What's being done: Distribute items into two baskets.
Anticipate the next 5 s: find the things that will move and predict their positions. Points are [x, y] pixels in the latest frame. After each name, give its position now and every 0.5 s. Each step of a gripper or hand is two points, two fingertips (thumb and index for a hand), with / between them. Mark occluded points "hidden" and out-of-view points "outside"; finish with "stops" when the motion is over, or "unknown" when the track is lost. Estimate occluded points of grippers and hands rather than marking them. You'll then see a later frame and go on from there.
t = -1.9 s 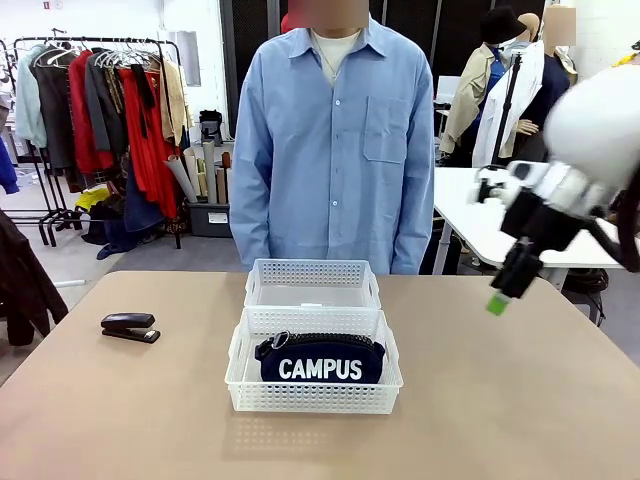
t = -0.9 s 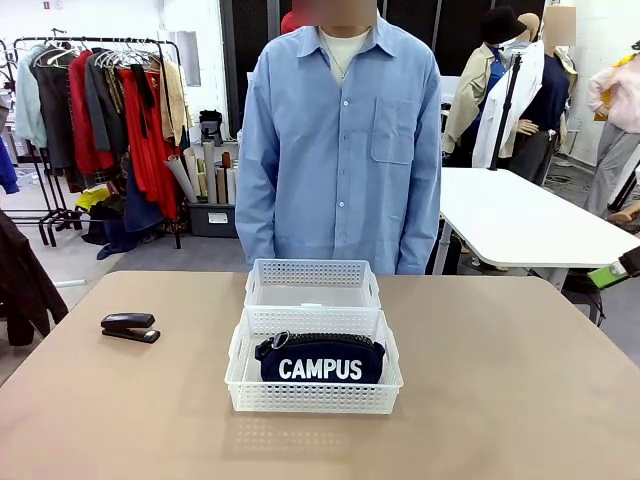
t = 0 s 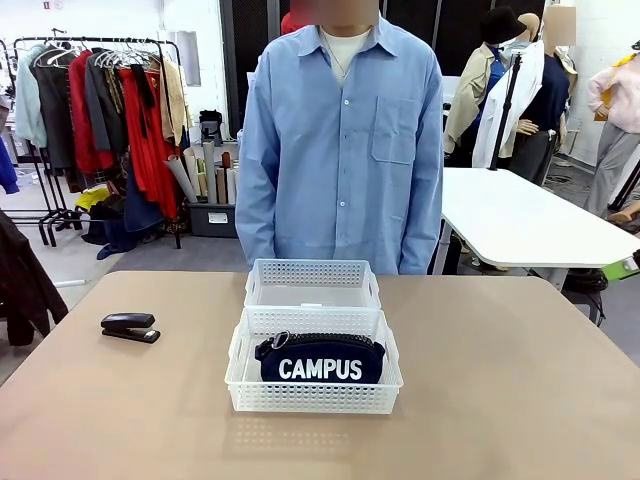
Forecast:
human hand: outside outside outside [276, 239]/[262, 245] [242, 247]/[215, 257] [209, 254]/[169, 270] [194, 257]/[150, 275] [200, 257]/[155, 273] [207, 256]/[162, 272] stops
robot's left gripper: outside outside outside outside outside outside [26, 237]/[10, 234] [55, 240]/[41, 232] [81, 248]/[74, 237] [93, 267]/[94, 253] [90, 282]/[102, 262]

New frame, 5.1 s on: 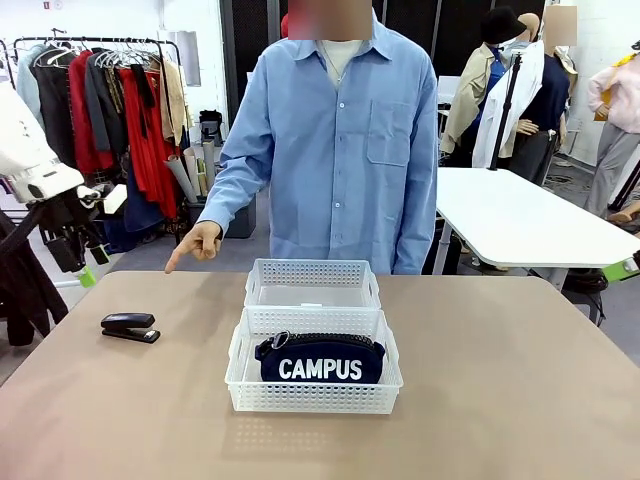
human hand: [210, 256]/[167, 272] [209, 256]/[166, 271] [208, 257]/[167, 273] [207, 258]/[166, 274] [206, 259]/[166, 275] [205, 260]/[166, 276] [204, 261]/[165, 277] [204, 261]/[165, 278] [204, 262]/[166, 278] [204, 262]/[167, 278] [219, 256]/[197, 269]
robot's left gripper: [90, 284]/[104, 264] [97, 290]/[116, 267] [101, 306]/[123, 281] [103, 328]/[126, 302] [109, 341]/[133, 315] [114, 346]/[137, 320] [119, 326]/[140, 300] [120, 323]/[140, 297] [119, 339]/[140, 314] [117, 349]/[138, 325] [123, 346]/[135, 332]

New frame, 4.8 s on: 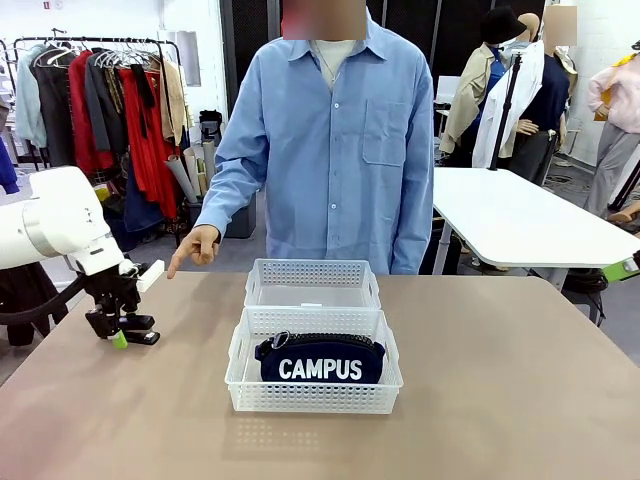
black stapler: [129, 329] [126, 332] [126, 324] [119, 280] [99, 224] [89, 211] [84, 210] [84, 210] [84, 210] [86, 209] [108, 212]
human hand: [206, 261]/[169, 278] [238, 249]/[240, 255] outside outside outside outside [296, 225]/[293, 230] [327, 188]/[322, 205] [329, 209]/[310, 240] stops
robot's left gripper: [120, 347]/[136, 328] [126, 343]/[133, 334] [127, 340]/[133, 332] [123, 289]/[125, 281] [107, 229]/[106, 223] [89, 218]/[88, 213] [90, 217]/[89, 212] [90, 217]/[89, 212] [90, 217]/[89, 212] [90, 217]/[89, 212] [107, 215]/[107, 209]

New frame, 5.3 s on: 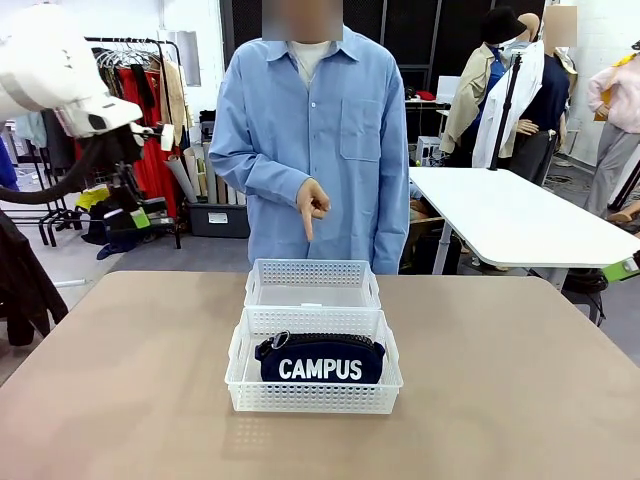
black stapler: [139, 219] [181, 228] [217, 235] [243, 243] [266, 251] [281, 262] [291, 274] [301, 287] [300, 294] [300, 302] [299, 308]
human hand: [327, 209]/[310, 241] [335, 212]/[318, 243] [342, 213]/[322, 245] [343, 212]/[324, 244] [344, 211]/[325, 242] [341, 211]/[328, 240] [336, 214]/[332, 239] [331, 216]/[337, 237] outside outside outside
robot's left gripper: [139, 224]/[140, 218] [183, 237]/[185, 231] [222, 243]/[225, 237] [248, 250]/[252, 245] [272, 261]/[275, 256] [290, 266]/[292, 260] [302, 281]/[305, 275] [304, 295]/[307, 288] [304, 309]/[308, 302] [302, 316]/[306, 309] [301, 318]/[307, 309]

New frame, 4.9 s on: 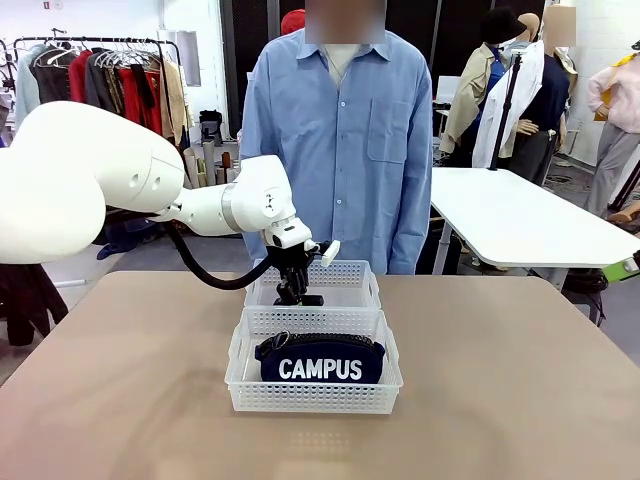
robot's left gripper: [302, 317]/[306, 310] [298, 317]/[308, 301] [292, 287]/[300, 271] [287, 279]/[295, 263] [288, 280]/[297, 265] [288, 280]/[297, 264] [282, 265]/[289, 248] [200, 218]/[202, 200] [102, 206]/[91, 186] [55, 215]/[36, 196] [50, 224]/[29, 205]

